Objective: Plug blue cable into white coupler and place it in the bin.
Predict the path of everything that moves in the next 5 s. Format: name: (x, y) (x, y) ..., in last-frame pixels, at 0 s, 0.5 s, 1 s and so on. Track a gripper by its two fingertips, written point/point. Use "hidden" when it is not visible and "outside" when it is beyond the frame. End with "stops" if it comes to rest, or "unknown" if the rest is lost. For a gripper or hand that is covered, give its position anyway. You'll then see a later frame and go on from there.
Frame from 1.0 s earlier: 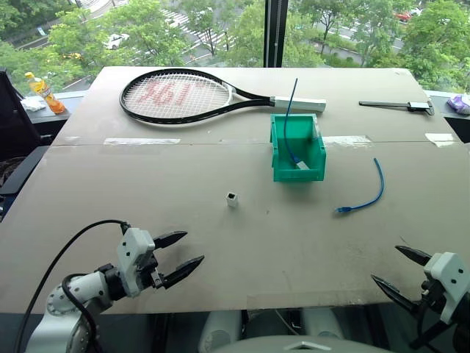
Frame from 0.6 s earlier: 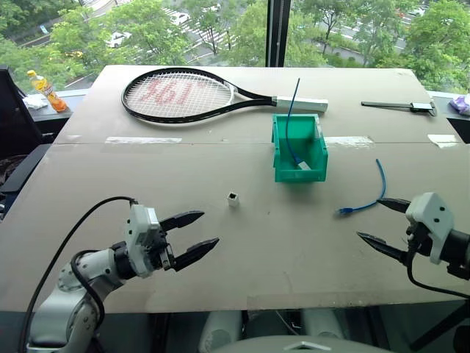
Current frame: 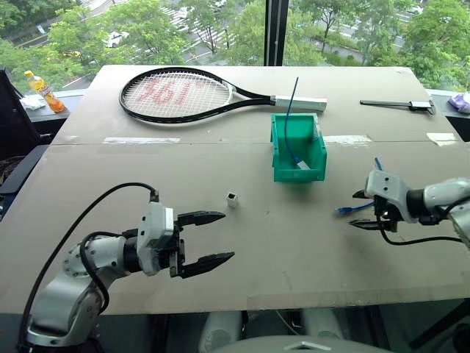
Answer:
blue network cable: (372, 195) (376, 201) (329, 204) (329, 204) (329, 204) (339, 185) (351, 162) (358, 151) (357, 152) (356, 151) (351, 157)
left gripper: (225, 215)/(235, 253) (228, 213)/(239, 251) (231, 215)/(241, 252) (254, 207)/(264, 240) (278, 199)/(286, 228) (292, 187)/(297, 208) (306, 172)/(309, 185) (312, 165)/(314, 174) (310, 165)/(311, 175) (287, 165)/(292, 179) (213, 172)/(224, 193)
right gripper: (352, 196)/(349, 223) (342, 206)/(342, 211) (295, 213)/(295, 218) (309, 197)/(305, 236) (365, 224)/(346, 259) (354, 207)/(333, 230) (338, 189)/(318, 196) (322, 170)/(312, 172) (314, 164)/(309, 167) (313, 166)/(308, 169) (312, 173)/(308, 177)

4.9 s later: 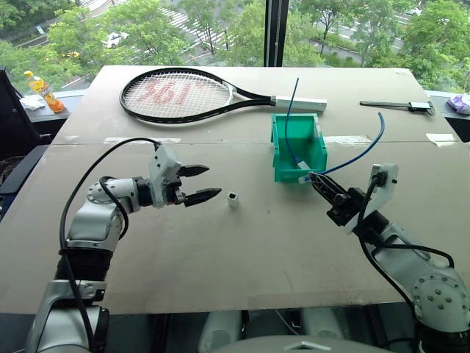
blue network cable: (352, 156) (348, 162) (353, 162) (348, 157) (305, 150) (288, 160) (279, 172) (273, 173) (268, 163) (267, 100) (273, 99)
white coupler: (233, 199) (233, 199) (236, 201) (257, 207) (288, 212) (294, 213) (293, 212) (292, 212) (295, 202) (298, 148) (304, 142)
left gripper: (209, 168)/(222, 189) (225, 185)/(231, 210) (244, 195)/(245, 211) (264, 207)/(265, 215) (294, 210)/(296, 219) (299, 211)/(301, 220) (298, 211)/(301, 220) (298, 211)/(299, 220) (302, 200)/(304, 209) (307, 149)/(310, 154) (296, 137)/(304, 143)
right gripper: (312, 172)/(308, 176) (311, 179)/(307, 182) (314, 180)/(311, 184) (317, 183)/(313, 187) (302, 192)/(300, 198) (297, 199)/(296, 205) (296, 204)/(295, 210) (292, 202)/(291, 209) (301, 173)/(294, 191) (365, 176)/(338, 201) (391, 183)/(357, 208)

